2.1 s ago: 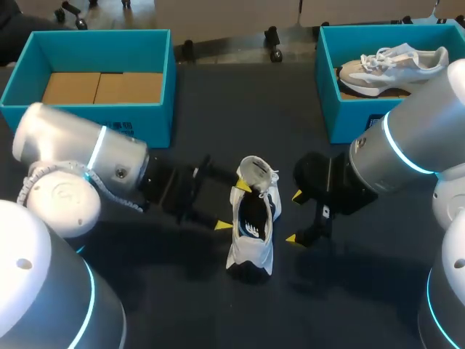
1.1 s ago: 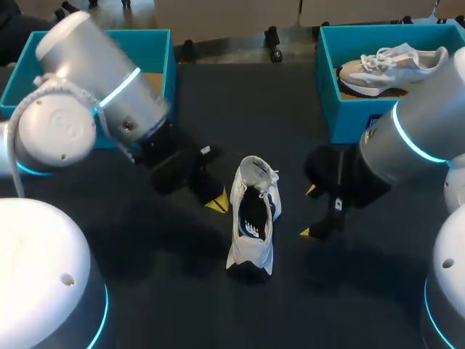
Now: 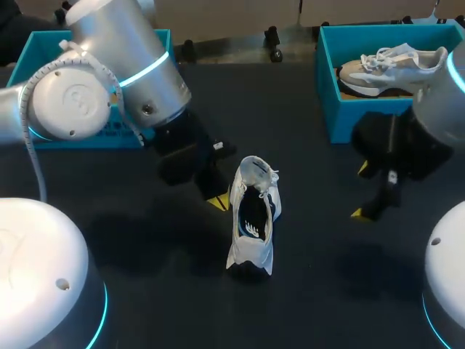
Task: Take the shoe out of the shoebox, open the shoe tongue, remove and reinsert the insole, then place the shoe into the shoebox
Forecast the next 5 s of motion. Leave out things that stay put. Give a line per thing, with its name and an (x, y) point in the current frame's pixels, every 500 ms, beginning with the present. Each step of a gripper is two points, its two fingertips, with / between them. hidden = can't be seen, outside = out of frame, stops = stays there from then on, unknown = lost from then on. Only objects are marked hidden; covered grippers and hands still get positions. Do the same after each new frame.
robot's left gripper: (227, 207)/(226, 207) (221, 211)/(220, 211) (230, 205)/(229, 205) (238, 202)/(237, 201) (244, 209)/(243, 209) (244, 215)/(243, 215) (246, 217)/(245, 217) (247, 215)/(246, 215) (243, 225)/(242, 225) (246, 229)/(246, 229) (238, 230)/(237, 229)
robot's right gripper: (357, 218)/(363, 180) (388, 201)/(390, 163) (389, 202)/(392, 164) stops

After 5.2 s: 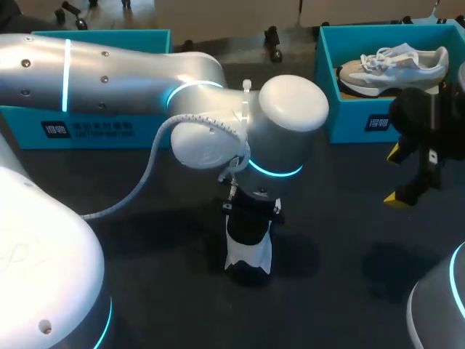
robot's left gripper: (237, 236)/(237, 235) (243, 242)/(242, 241) (248, 242)/(247, 242) (253, 237)/(253, 237) (252, 235)/(251, 235) (255, 218)/(254, 218) (255, 208)/(254, 208) (257, 208)/(247, 207) (269, 207)/(231, 204) (268, 201)/(229, 195) (277, 189)/(238, 183)

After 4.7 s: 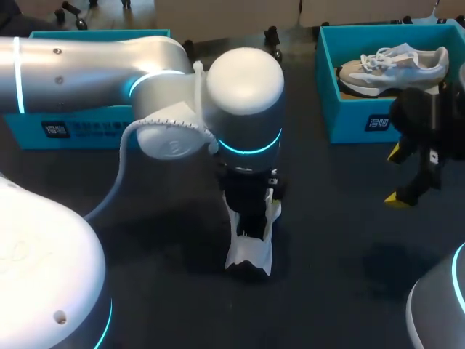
robot's left gripper: (271, 199)/(232, 193) (278, 182)/(239, 176) (272, 165)/(244, 161) (265, 169)/(249, 167) (260, 186)/(242, 184) (257, 195)/(240, 192) (258, 186)/(247, 184) (245, 199)/(243, 199) (250, 199)/(239, 199) (248, 206)/(242, 207) (250, 197)/(220, 211)

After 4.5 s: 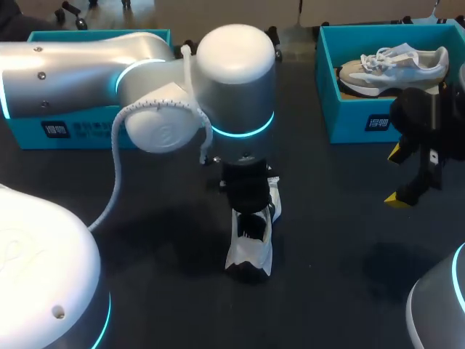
white sneaker with navy logo: (253, 219) (253, 219) (253, 219) (253, 219) (253, 219) (253, 219) (253, 219) (253, 219) (252, 212) (251, 201) (248, 187)
robot's left gripper: (248, 206)/(242, 207) (250, 197)/(220, 211) (249, 202)/(211, 220) (235, 204)/(208, 235) (236, 215)/(219, 251) (246, 226)/(232, 263) (250, 239)/(239, 277) (252, 243)/(245, 281) (250, 261)/(247, 274) (246, 255)/(244, 265) (237, 234)/(234, 244)

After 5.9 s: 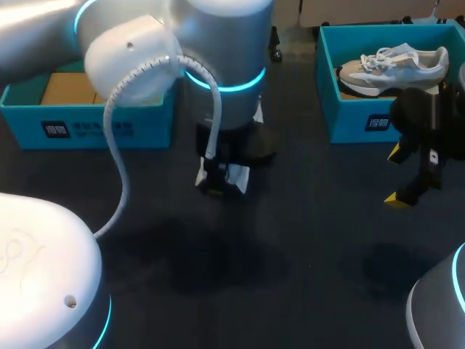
white sneaker with navy logo: (232, 136) (198, 105) (163, 79) (126, 60) (87, 48) (54, 45) (52, 44) (63, 46) (70, 55) (74, 57) (75, 55)
robot's left gripper: (219, 181)/(217, 191) (182, 149)/(179, 157) (140, 121)/(136, 128) (99, 99)/(94, 105) (60, 84)/(55, 91) (28, 79)/(24, 86) (18, 75)/(12, 81) (13, 69)/(4, 73) (14, 65)/(5, 65) (17, 64)/(8, 65) (18, 63)/(9, 64)

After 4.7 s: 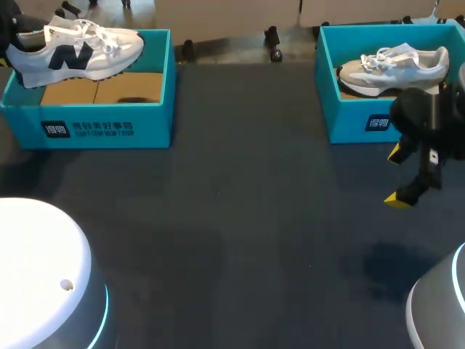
white sneaker with navy logo: (75, 55) (75, 55) (78, 57) (87, 71) (95, 80) (99, 86) (97, 93) (96, 100) (96, 105) stops
robot's left gripper: (18, 63)/(9, 64) (18, 63)/(9, 64) (23, 63)/(14, 63) (33, 73)/(24, 73) (44, 85)/(35, 84) (47, 91)/(39, 91) (44, 99)/(36, 99) (42, 107)/(34, 107) (43, 112)/(35, 111) (47, 115)/(36, 114) (60, 108)/(26, 105)

